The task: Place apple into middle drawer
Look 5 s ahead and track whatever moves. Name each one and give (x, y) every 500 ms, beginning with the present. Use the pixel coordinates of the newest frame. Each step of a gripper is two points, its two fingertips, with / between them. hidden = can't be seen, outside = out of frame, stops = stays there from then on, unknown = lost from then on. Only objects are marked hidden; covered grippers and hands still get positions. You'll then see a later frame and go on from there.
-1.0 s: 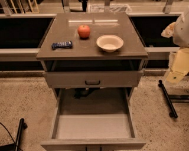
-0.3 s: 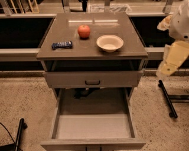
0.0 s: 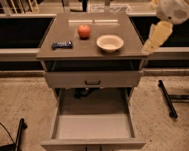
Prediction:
red apple: (84, 31) (84, 31) (84, 31) (84, 31) (84, 31) (84, 31) (84, 31) (84, 31) (84, 31) (83, 31) (79, 32)
robot gripper with yellow fingers: (145, 54)/(144, 48) (120, 29)/(120, 24) (106, 22)/(106, 17) (93, 19)/(94, 14) (84, 23)/(86, 17) (77, 32)/(80, 24) (73, 35)/(77, 26) (72, 35)/(77, 26) (72, 35)/(76, 26) (71, 35)/(76, 26) (71, 31)/(76, 25)

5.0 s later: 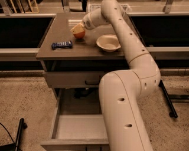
red apple: (79, 32) (77, 30) (78, 31) (84, 30) (86, 44) (86, 46) (86, 57) (92, 85) (93, 96) (97, 102) (97, 108)
robot gripper with yellow fingers: (71, 31)/(76, 25) (69, 31)/(73, 23) (71, 32)/(74, 22) (77, 33)/(77, 20) (79, 47)/(77, 33) (78, 49)/(77, 35) (77, 59)/(78, 46) (84, 87)/(85, 76) (85, 98)/(86, 88) (89, 104)/(92, 94) (90, 109)/(93, 98)

